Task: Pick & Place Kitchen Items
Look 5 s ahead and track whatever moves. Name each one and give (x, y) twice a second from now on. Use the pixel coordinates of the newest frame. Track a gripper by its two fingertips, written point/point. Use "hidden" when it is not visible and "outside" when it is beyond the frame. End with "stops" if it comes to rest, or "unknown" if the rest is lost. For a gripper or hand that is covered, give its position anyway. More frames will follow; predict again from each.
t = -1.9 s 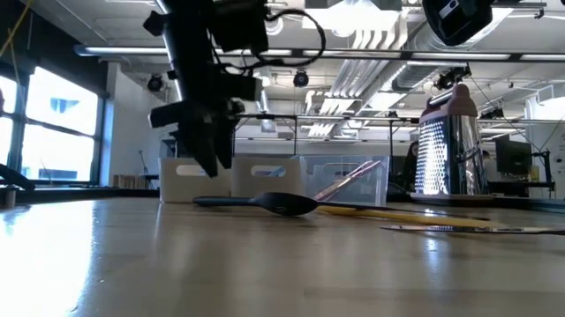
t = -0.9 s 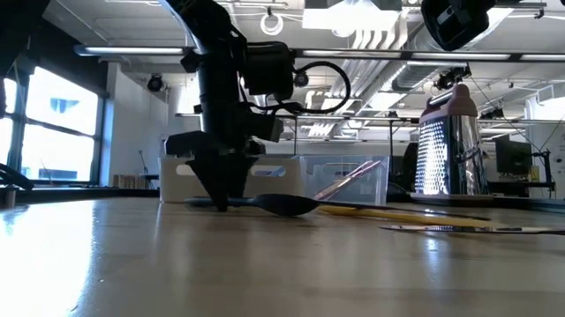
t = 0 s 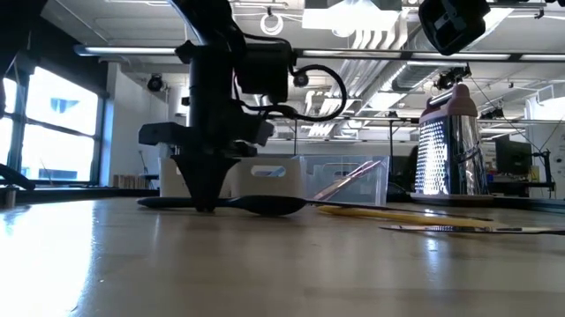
black slotted spoon: (224, 204) (157, 204) (172, 132) (197, 87) (229, 61) (249, 75) (257, 120) (265, 147) (267, 161) (267, 164) (268, 166)
robot's left gripper: (180, 209)/(174, 209) (118, 197)/(111, 196) (122, 138)/(115, 136) (233, 49)/(233, 47) (253, 14)/(252, 17) (247, 63)/(243, 65) (252, 103)/(248, 104) (262, 124)/(258, 124) (261, 144)/(257, 145) (264, 149)/(258, 150) (263, 150)/(258, 151)

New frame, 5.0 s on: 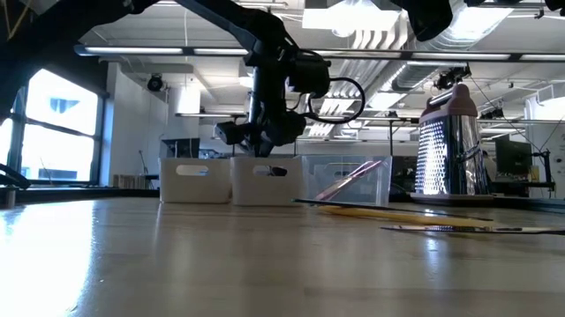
black slotted spoon: (268, 166) (272, 168) (275, 171) (275, 177) stops
clear plastic bin: (347, 180) (356, 181) stops
robot's left gripper: (263, 150)/(258, 151) (264, 151)/(259, 152) (266, 151)/(261, 153) (269, 140)/(253, 146) (265, 89)/(250, 101) (225, 87)/(221, 84) (145, 93)/(121, 86) (153, 94)/(131, 90) (152, 132)/(129, 131) (148, 137)/(121, 135) (134, 143)/(101, 141)
robot's right gripper: outside outside outside outside outside outside/(372, 10) (443, 52)/(424, 76) (404, 150)/(390, 152) (392, 194)/(380, 184) (382, 186)/(369, 173) (394, 224)/(378, 205)

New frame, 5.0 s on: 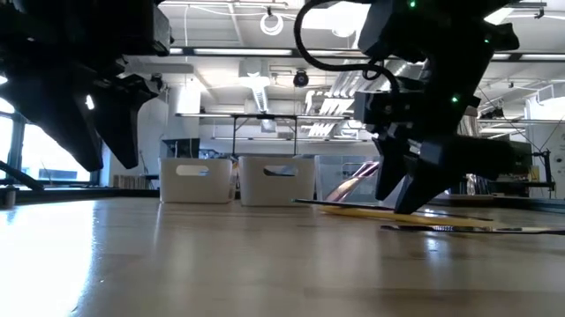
robot's left gripper: (134, 143)/(101, 141) (132, 143)/(99, 142) (134, 143)/(102, 141) (131, 144)/(98, 141) (158, 134)/(127, 133) (238, 158)/(227, 179) (269, 171)/(261, 194) (289, 159)/(280, 183) (295, 156)/(290, 178) (304, 171)/(299, 196) (309, 173)/(306, 195)
robot's right gripper: (394, 224)/(378, 205) (398, 232)/(382, 222) (394, 230)/(387, 225) (391, 228)/(388, 226) (390, 228)/(387, 226) (389, 228)/(386, 226) (385, 227)/(382, 225) stops

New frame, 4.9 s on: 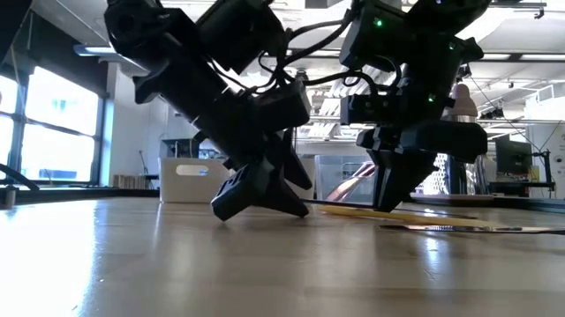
dark blue metallic knife: (381, 209) (385, 206) (385, 205) (382, 205) (381, 204) (380, 179) (369, 112) (335, 67) (325, 67) (329, 69) (337, 72)
robot's left gripper: (310, 172)/(306, 195) (310, 186)/(308, 193) (307, 191)/(307, 192) (307, 191)/(307, 192) (309, 175)/(307, 184) (287, 116)/(284, 122) (281, 50)/(275, 56) (269, 24)/(265, 29) (267, 33)/(265, 36) (270, 38)/(266, 42) (283, 30)/(277, 39)
robot's right gripper: (383, 227)/(380, 225) (382, 227)/(379, 224) (377, 225)/(375, 223) (375, 221)/(374, 220) (377, 222)/(377, 221) (384, 196)/(384, 196) (371, 114)/(371, 114) (329, 56)/(329, 56) (316, 62)/(316, 62) (319, 63)/(319, 63) (324, 55)/(324, 55)

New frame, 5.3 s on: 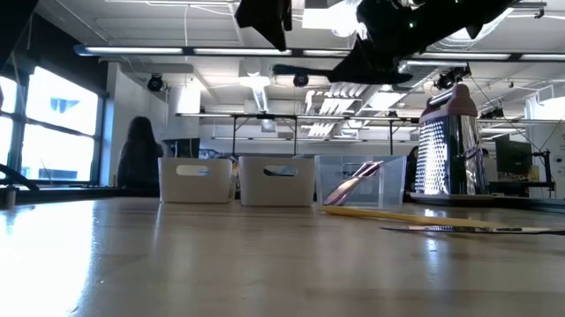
dark blue metallic knife: (343, 74) (335, 64) (327, 53) (320, 43) (339, 35) (359, 27) (377, 29) (367, 57) (362, 105) (357, 126) (351, 138)
robot's left gripper: (285, 8)/(278, 26) (276, 32)/(272, 49) (277, 36)/(276, 46) outside outside outside outside outside (166, 23)/(165, 10) stops
robot's right gripper: (334, 80)/(334, 80) (353, 92)/(353, 92) (339, 81)/(339, 81) (308, 42)/(308, 42) (309, 43)/(309, 43) (320, 40)/(320, 40) (361, 30)/(361, 30) (366, 55)/(366, 55) (352, 108)/(352, 108) (343, 113)/(343, 113) (338, 127)/(338, 127)

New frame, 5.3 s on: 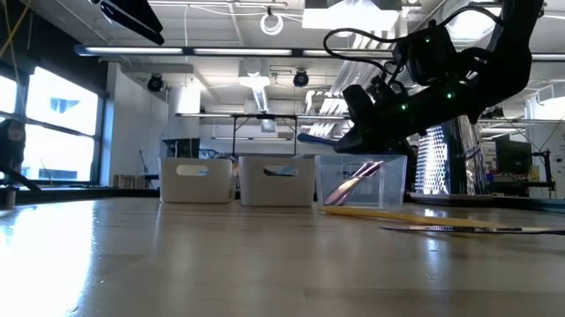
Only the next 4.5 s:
dark blue metallic knife: (348, 146) (350, 153) (351, 157) (347, 150) (343, 142) (350, 89) (360, 69) (351, 92) (337, 102) (342, 120)
robot's left gripper: (166, 24)/(164, 10) (166, 24)/(165, 11) (166, 24)/(165, 11) (166, 24)/(165, 11) (166, 24)/(165, 10) (167, 23)/(167, 12) (150, 35)/(154, 34) (108, 77)/(96, 82) (101, 81)/(81, 81) (95, 88)/(68, 86)
robot's right gripper: (335, 145)/(335, 145) (337, 151)/(337, 151) (338, 155)/(339, 155) (340, 162)/(340, 162) (334, 151)/(335, 151) (336, 93)/(336, 93) (357, 72)/(357, 72) (353, 90)/(353, 91) (327, 80)/(327, 80) (370, 114)/(370, 114)

